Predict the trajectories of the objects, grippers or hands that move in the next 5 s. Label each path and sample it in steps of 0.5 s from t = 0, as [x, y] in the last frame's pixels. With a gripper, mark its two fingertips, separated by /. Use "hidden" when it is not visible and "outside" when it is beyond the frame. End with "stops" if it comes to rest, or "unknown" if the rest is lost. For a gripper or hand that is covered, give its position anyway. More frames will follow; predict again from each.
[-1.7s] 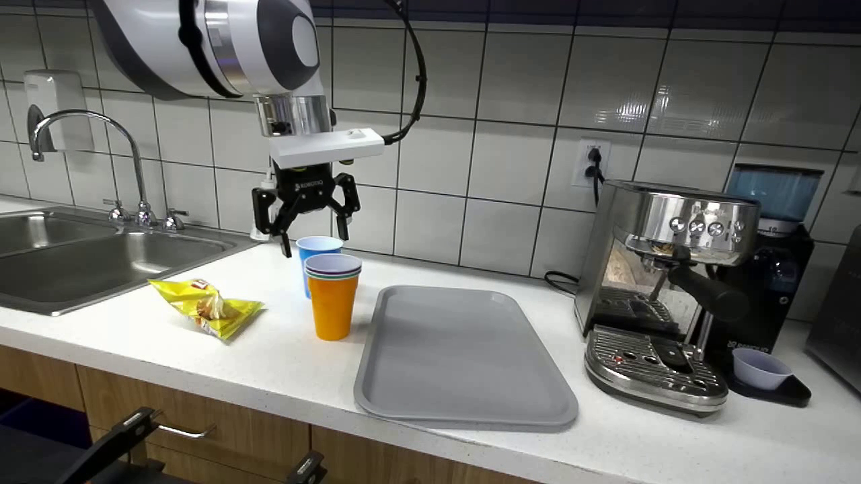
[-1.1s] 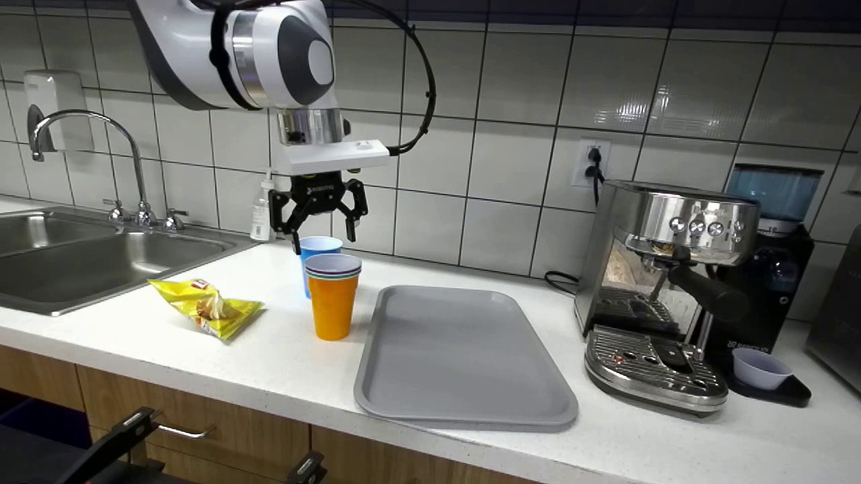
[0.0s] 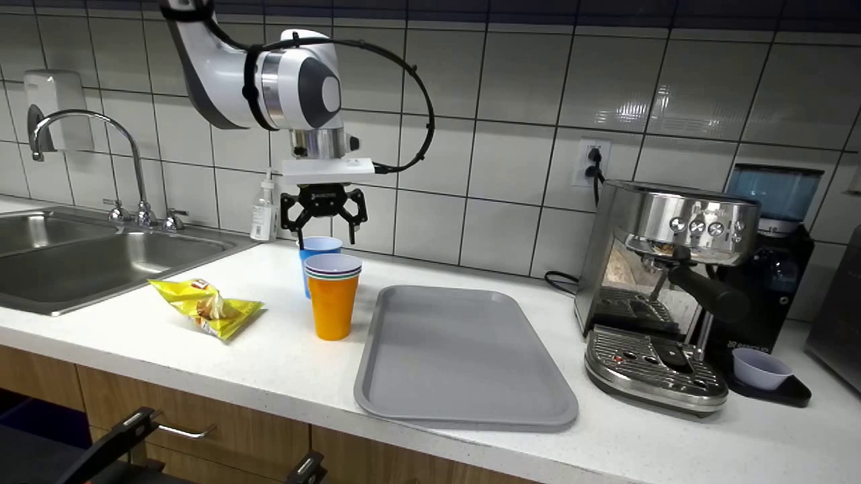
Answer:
blue plastic cup: [320, 268] [320, 268] [320, 268] [320, 268] [320, 268] [320, 268] [319, 268] [318, 266] [315, 260] [311, 247] [307, 233]
gripper: [350, 243]/[304, 250] [352, 243]/[307, 246] [354, 237]/[310, 238] [358, 243]/[314, 242] [359, 252]/[317, 251] [351, 259]/[324, 257] [339, 259]/[336, 259] [336, 257]/[335, 257] [333, 251]/[331, 251] [333, 241]/[331, 241] [330, 229]/[328, 229]

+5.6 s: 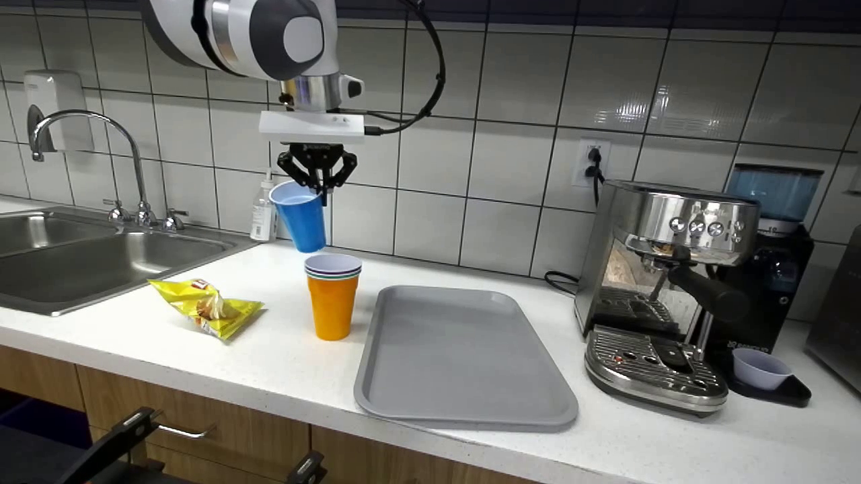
blue plastic cup: [301, 215] [290, 208] [292, 204] [296, 198] [300, 195] [306, 200] [313, 206] [320, 217] [324, 225] [326, 232] [327, 237]
gripper: [324, 204]/[322, 204] [314, 195]/[312, 195] [317, 189]/[314, 189] [322, 187]/[319, 188] [328, 177]/[326, 177] [336, 182]/[333, 182] [341, 191]/[339, 191] [348, 202]/[345, 202] [351, 214]/[349, 214] [354, 217]/[352, 217] [354, 224]/[351, 224]

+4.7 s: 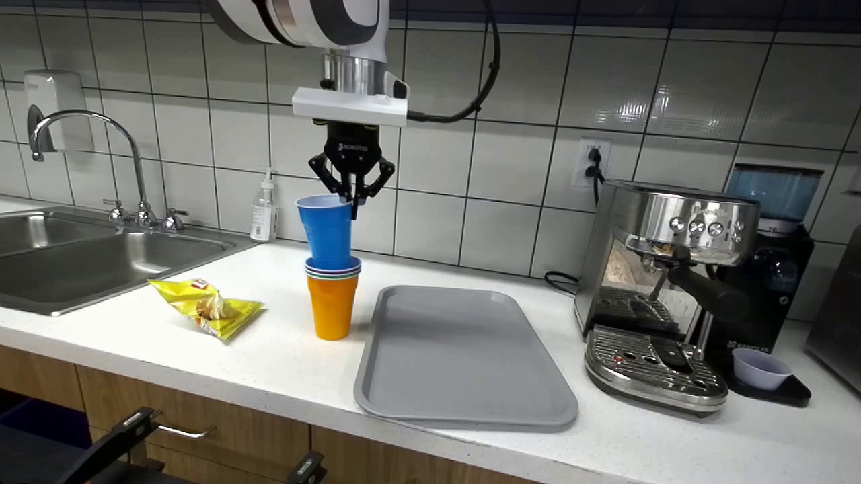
blue plastic cup: [327, 234] [327, 238] [327, 244] [327, 250] [328, 256] [330, 262] [332, 267] [334, 288] stops
gripper: [354, 220]/[352, 220] [355, 225]/[352, 225] [354, 229]/[352, 229] [354, 237]/[352, 236] [355, 243]/[353, 243] [355, 251]/[353, 251] [357, 254]/[354, 253] [368, 253]/[341, 249] [381, 245]/[327, 240] [384, 241]/[331, 239] [380, 238]/[325, 237]

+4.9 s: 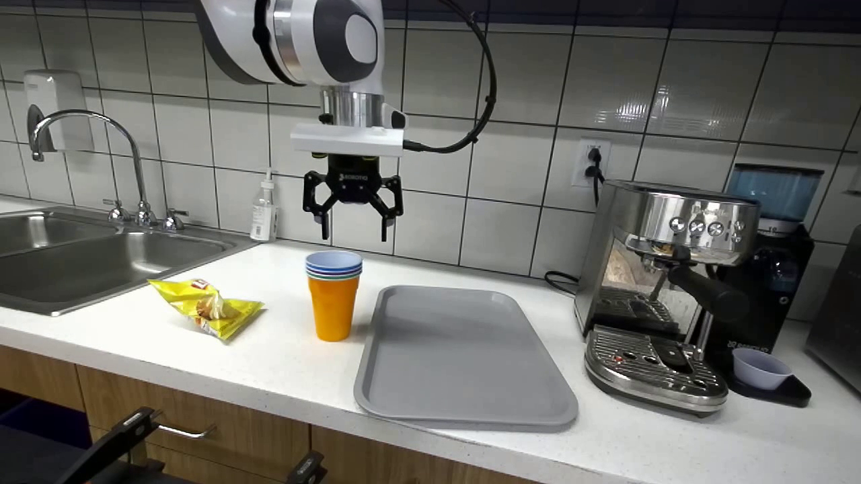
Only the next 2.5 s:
gripper: [382, 240]/[328, 240] [373, 229]/[315, 229] [360, 210]/[295, 209] [349, 192]/[280, 190] stops

